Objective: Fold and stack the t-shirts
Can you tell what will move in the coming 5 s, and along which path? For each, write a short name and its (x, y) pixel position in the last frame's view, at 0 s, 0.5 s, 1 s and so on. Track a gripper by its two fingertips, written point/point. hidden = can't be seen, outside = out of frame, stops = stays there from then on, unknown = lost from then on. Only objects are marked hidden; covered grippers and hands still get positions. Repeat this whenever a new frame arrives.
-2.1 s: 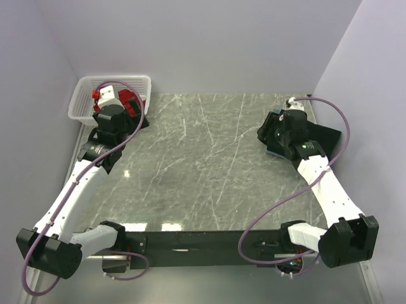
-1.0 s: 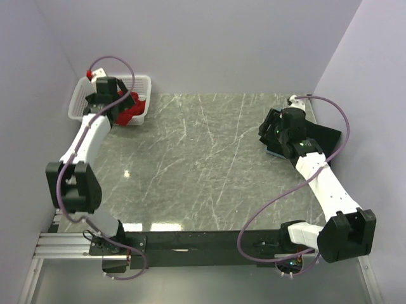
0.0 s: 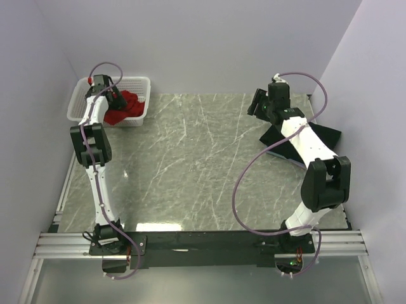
red t-shirt: (122, 108) (123, 105) (123, 93) (143, 76) (169, 99) (172, 164) stops
robot's left gripper: (107, 117)/(123, 107) (118, 110)/(118, 110) (115, 65)/(115, 65) (143, 41)/(143, 41) (139, 30)/(141, 30) (159, 154)/(175, 146) (188, 176)/(198, 177) (184, 194)/(189, 195) (180, 195)/(185, 196) (182, 192)/(182, 192) (149, 160)/(149, 160)
robot's right gripper: (249, 110)/(262, 114) (248, 109)/(261, 112) (248, 108)/(261, 112) (249, 111)/(262, 115) (254, 119)/(267, 124) (247, 139)/(260, 141) (228, 161)/(240, 161) (229, 168)/(240, 168) (230, 168)/(241, 169) (229, 169)/(240, 169) (209, 175)/(219, 173)

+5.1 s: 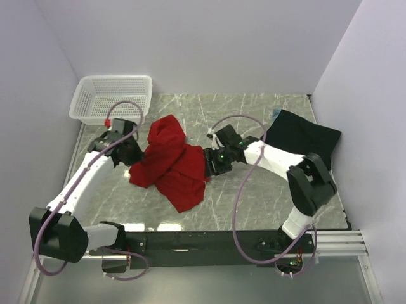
red t-shirt: (172, 165) (179, 159) (187, 153) (195, 146) (198, 148) (200, 152) (202, 156) (178, 160) stops
robot's left gripper: (142, 159)/(142, 159) (131, 158)/(131, 158) (115, 130)/(115, 130) (88, 122)/(88, 122) (64, 127)/(64, 127) (36, 134)/(36, 134) (91, 156)/(91, 156) (109, 163)/(109, 163) (111, 164)/(111, 164) (112, 166)/(112, 166) (111, 168)/(111, 168)
robot's right gripper: (204, 177)/(214, 175) (204, 184)/(209, 183) (228, 141)/(228, 141) (249, 82)/(249, 82) (281, 56)/(281, 56) outside (250, 54)/(255, 56) (222, 115)/(235, 116) (205, 212)/(213, 206) (196, 233)/(204, 225) (197, 231)/(203, 225)

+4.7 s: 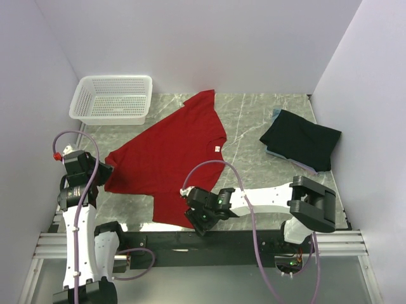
red t-shirt: (176, 160) (176, 160) (176, 158) (183, 145) (186, 125) (197, 117) (219, 120) (206, 105) (189, 88) (199, 113) (208, 142)
robot's left gripper: (112, 166)/(112, 166) (111, 169)/(111, 169) (111, 169)/(111, 169) (114, 155)/(114, 155) (111, 105)/(111, 105) (88, 79)/(88, 79) (58, 82)/(58, 82) (101, 88)/(101, 88) (76, 79)/(76, 79) (14, 95)/(14, 95) (77, 95)/(77, 95)
robot's right gripper: (198, 234)/(206, 226) (197, 229)/(201, 226) (201, 224)/(201, 224) (231, 160)/(231, 160) (249, 82)/(249, 82) (283, 34)/(283, 34) outside (254, 35)/(254, 35) (289, 12)/(289, 12) outside outside

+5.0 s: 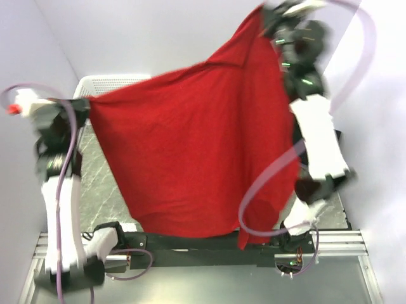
red t-shirt: (206, 145) (197, 174) (195, 179) (195, 180) (197, 176) (196, 170) (196, 170) (196, 170) (196, 168) (196, 162) (197, 155)
robot's left gripper: (84, 99)/(84, 98) (104, 129)/(113, 113) (126, 166)/(135, 150) (132, 171)/(141, 156) (134, 156)/(143, 142) (138, 147)/(150, 135) (135, 147)/(147, 135) (138, 169)/(151, 157) (140, 172)/(152, 159) (140, 157)/(153, 145) (139, 149)/(153, 138)
robot's right gripper: (262, 6)/(262, 6) (224, 99)/(240, 101) (215, 129)/(230, 130) (214, 149)/(227, 151) (214, 141)/(227, 143) (218, 127)/(230, 131) (218, 126)/(230, 129) (213, 157)/(225, 158) (214, 163)/(227, 163) (211, 144)/(224, 146) (213, 134)/(225, 136)

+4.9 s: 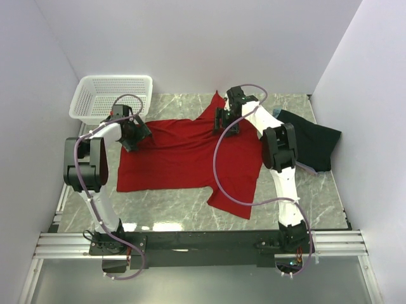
robot's left gripper: (139, 148)/(152, 137) (120, 151)/(133, 137) (118, 190)/(123, 181) (114, 194)/(118, 186) (118, 190)/(120, 186) (120, 188)/(120, 188) (119, 187)/(119, 187) (122, 185)/(122, 185) (123, 185)/(123, 185) (123, 185)/(123, 185) (120, 179)/(120, 179)
robot's right gripper: (213, 134)/(225, 136) (216, 126)/(229, 129) (220, 124)/(232, 127) (220, 125)/(232, 128) (220, 126)/(232, 129) (224, 135)/(236, 138) (238, 195)/(249, 195) (241, 213)/(252, 213) (241, 219)/(251, 221) (247, 221)/(247, 221) (247, 213)/(247, 213)

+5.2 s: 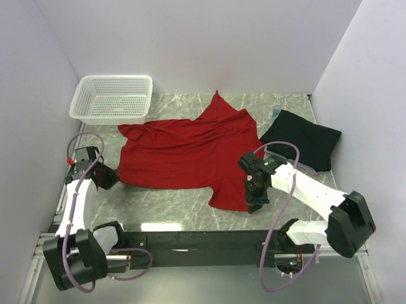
red t-shirt: (197, 153) (194, 158) (191, 162) (191, 158) (191, 153) (191, 148) stops
robot's left gripper: (118, 178)/(118, 178) (113, 183)/(113, 183) (111, 196)/(111, 196) (113, 189)/(113, 189) (116, 174)/(116, 174) (116, 160)/(116, 160) (117, 159)/(117, 159) (116, 160)/(119, 156) (110, 173)/(123, 158) (111, 190)/(120, 179) (116, 193)/(122, 185)
robot's right gripper: (250, 213)/(250, 213) (256, 214)/(256, 214) (254, 215)/(254, 215) (249, 195)/(249, 195) (242, 154)/(242, 154) (244, 132)/(244, 132) (245, 127)/(245, 127) (240, 123)/(240, 123) (234, 133)/(244, 135) (247, 156)/(256, 159) (257, 163)/(266, 166)

